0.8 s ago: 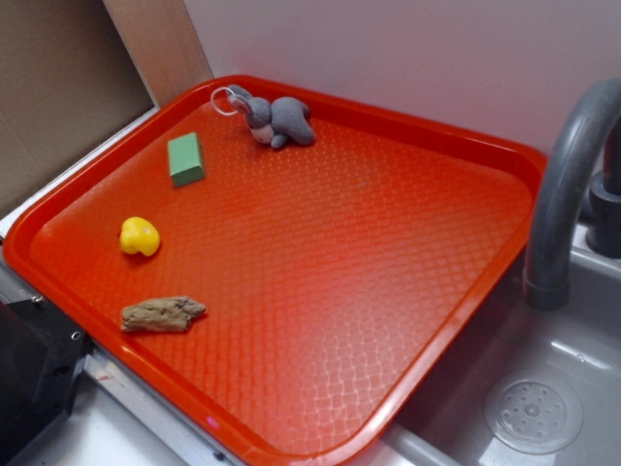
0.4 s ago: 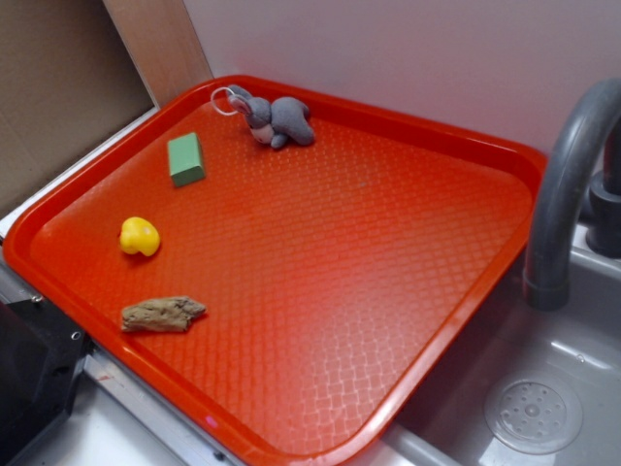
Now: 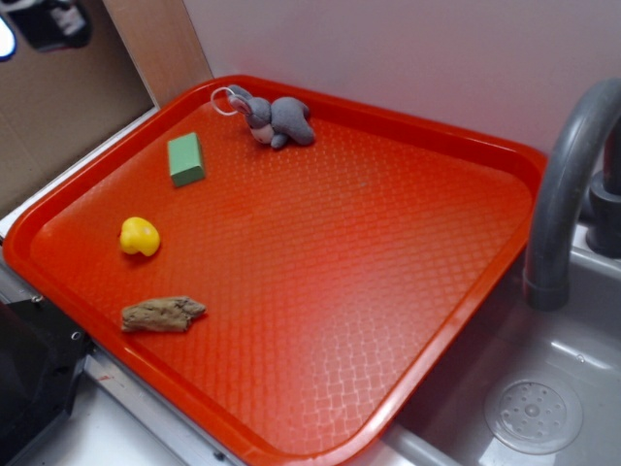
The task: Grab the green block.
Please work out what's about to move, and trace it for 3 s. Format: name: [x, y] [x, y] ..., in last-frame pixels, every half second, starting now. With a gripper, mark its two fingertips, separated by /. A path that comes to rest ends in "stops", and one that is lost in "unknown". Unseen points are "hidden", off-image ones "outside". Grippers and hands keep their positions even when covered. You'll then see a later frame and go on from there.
green block: [185, 159] [185, 159] [185, 159] [188, 159] [190, 159] [177, 134] [154, 91]
gray plush bunny: [275, 118] [275, 118] [275, 118] [281, 118] [287, 117] stops
robot's right gripper: [1, 44]/[63, 34] [95, 82]/[160, 65] [130, 112]/[193, 98] [152, 154]/[211, 142] [175, 159]/[225, 147] [164, 159]/[206, 150] [154, 79]/[196, 77]

